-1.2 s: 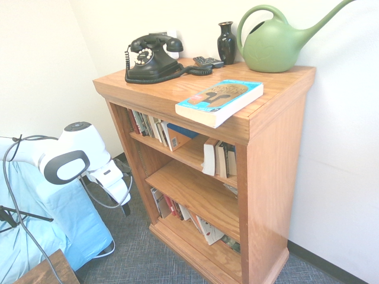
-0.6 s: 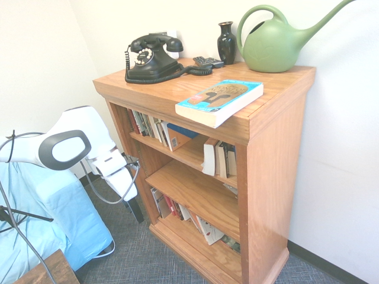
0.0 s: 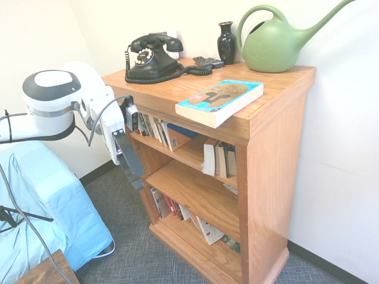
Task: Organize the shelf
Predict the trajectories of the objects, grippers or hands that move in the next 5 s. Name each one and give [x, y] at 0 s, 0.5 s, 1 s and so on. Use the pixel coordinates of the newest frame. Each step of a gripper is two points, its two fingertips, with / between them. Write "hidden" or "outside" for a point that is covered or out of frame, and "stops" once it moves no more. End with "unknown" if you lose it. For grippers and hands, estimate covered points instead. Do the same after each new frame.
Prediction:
blue paperback book: [220, 101] [220, 101] [220, 101] [220, 101] [220, 101] [220, 101] [220, 101] [221, 101] [214, 98] [206, 94] [197, 91]
gripper: [140, 172]/[140, 185] [145, 130]/[151, 159] [170, 114]/[175, 145] [186, 107]/[188, 138] [191, 101]/[193, 131] [192, 99]/[193, 129] [201, 95]/[201, 126] [201, 95]/[202, 125] [202, 104]/[203, 118] [201, 109]/[201, 115] [172, 106]/[173, 112]

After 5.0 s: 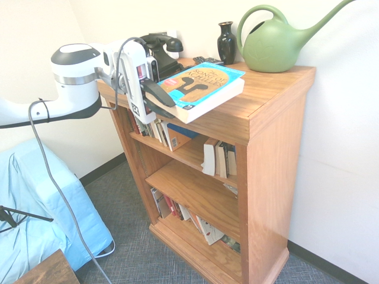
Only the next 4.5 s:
blue paperback book: [197, 91] [142, 114] [116, 154] [133, 159] [150, 158] [159, 156] [165, 152] [171, 149] [176, 145] [179, 143]
gripper: [172, 106]/[173, 112] [118, 142]/[119, 144] [98, 186]/[99, 186] [121, 187]/[120, 187] [139, 185]/[137, 185] [150, 178]/[148, 177] [153, 174]/[151, 172] [156, 165]/[154, 163] [163, 157]/[161, 156] [168, 153]/[166, 153]

